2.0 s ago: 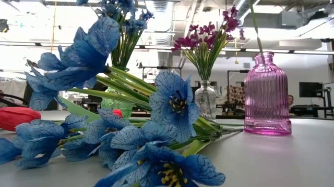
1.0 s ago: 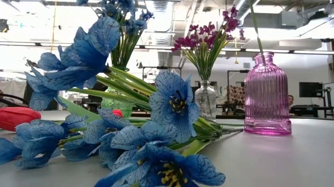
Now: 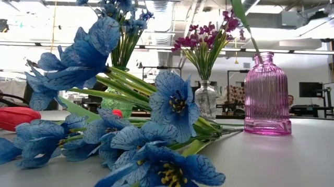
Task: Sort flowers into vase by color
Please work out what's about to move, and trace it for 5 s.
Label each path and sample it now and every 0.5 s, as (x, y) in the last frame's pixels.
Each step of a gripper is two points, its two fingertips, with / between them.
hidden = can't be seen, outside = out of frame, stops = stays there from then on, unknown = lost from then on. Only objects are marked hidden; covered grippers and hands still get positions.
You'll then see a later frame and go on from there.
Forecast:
purple flower bunch: hidden hidden hidden hidden hidden hidden hidden hidden (41, 9) (60, 12) (71, 13)
robot's left gripper: outside (56, 14)/outside (14, 71)/(16, 61) outside outside outside outside (3, 83)/(3, 83) (15, 5)/(15, 5) outside outside

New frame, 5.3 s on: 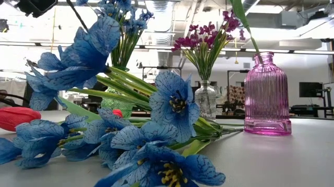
purple flower bunch: (76, 13) (103, 13) (134, 18) (156, 15) (163, 13) (165, 11) (165, 12) (165, 13) (164, 13) (165, 11) hidden

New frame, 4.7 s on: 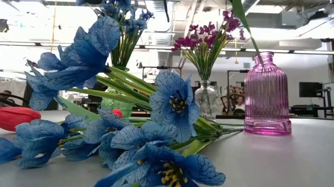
purple flower bunch: (166, 10) hidden hidden hidden (221, 13) (206, 13) (199, 16) (196, 17) (193, 24) (192, 28) (192, 29)
purple flower bunch: (208, 48) (208, 48) (208, 48) (208, 48) (208, 48) (207, 49) (206, 52) (206, 53) (207, 55) stops
robot's left gripper: outside outside outside outside (94, 44)/(89, 31) (96, 71)/(93, 61) stops
robot's right gripper: outside outside outside outside outside (203, 21)/(203, 22) (199, 40)/(200, 40) (199, 46)/(200, 46) (201, 54)/(201, 55) (203, 62)/(204, 63) (203, 63)/(204, 63)

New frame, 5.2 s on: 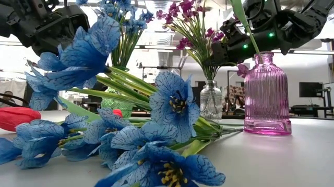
purple flower bunch: (192, 29) (192, 28) (196, 28) (196, 28) (199, 29) (199, 39) (198, 39) (200, 39) (204, 39) stops
purple flower bunch: (209, 57) (210, 57) (210, 57) (210, 57) (211, 56) (215, 54) (216, 54) (216, 53) (217, 51) stops
robot's left gripper: (96, 71)/(93, 61) (96, 71)/(93, 61) (96, 71)/(93, 61) (97, 71)/(94, 61) (97, 71)/(94, 61) (97, 71)/(94, 61) (97, 71)/(94, 61) (97, 71)/(94, 61) (97, 71)/(94, 61) (94, 70)/(90, 59) (94, 47)/(86, 35)
robot's right gripper: (203, 63)/(204, 63) (203, 67)/(207, 66) (203, 66)/(208, 66) (200, 57)/(204, 58) (202, 59)/(203, 59) (206, 72)/(207, 72) (204, 72)/(209, 73) (207, 52)/(212, 54) (221, 32)/(224, 36) (229, 15)/(229, 21) outside/(238, 6)

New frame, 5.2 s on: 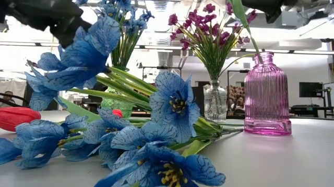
red tulip with green stem: (55, 117) (55, 117) (55, 117) (55, 117) (55, 117) (55, 117) (59, 108) (62, 89) (56, 64) (48, 117) (49, 119)
robot's left gripper: (95, 29)/(84, 16) (103, 67)/(94, 59) (92, 102)/(83, 98) (85, 112)/(78, 110) (75, 119)/(67, 117) (72, 129)/(67, 129) (68, 117)/(68, 117) (65, 92)/(65, 92) (77, 44)/(77, 44) (98, 28)/(98, 28) (96, 28)/(94, 25)
robot's right gripper: outside/(240, 2) outside/(235, 3) outside outside outside outside outside outside outside outside outside

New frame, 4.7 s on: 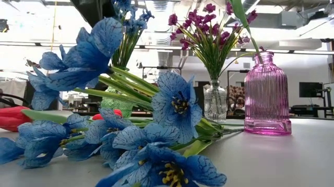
red tulip with green stem: (49, 119) (49, 119) (49, 119) (49, 119) (49, 119) (51, 93) (53, 63) (55, 33) (203, 18) (224, 19) hidden
large blue flower bunch: (117, 113) (117, 113) (117, 113) (117, 113) (117, 113) (125, 112) (135, 111) (145, 109) (316, 82) (320, 73) hidden
robot's left gripper: (99, 29)/(99, 29) (94, 44)/(88, 36) (86, 91)/(78, 88) (86, 116)/(78, 115) (82, 125)/(73, 125) (76, 127)/(73, 128) (44, 124)/(43, 124) (52, 51)/(52, 51) outside outside outside

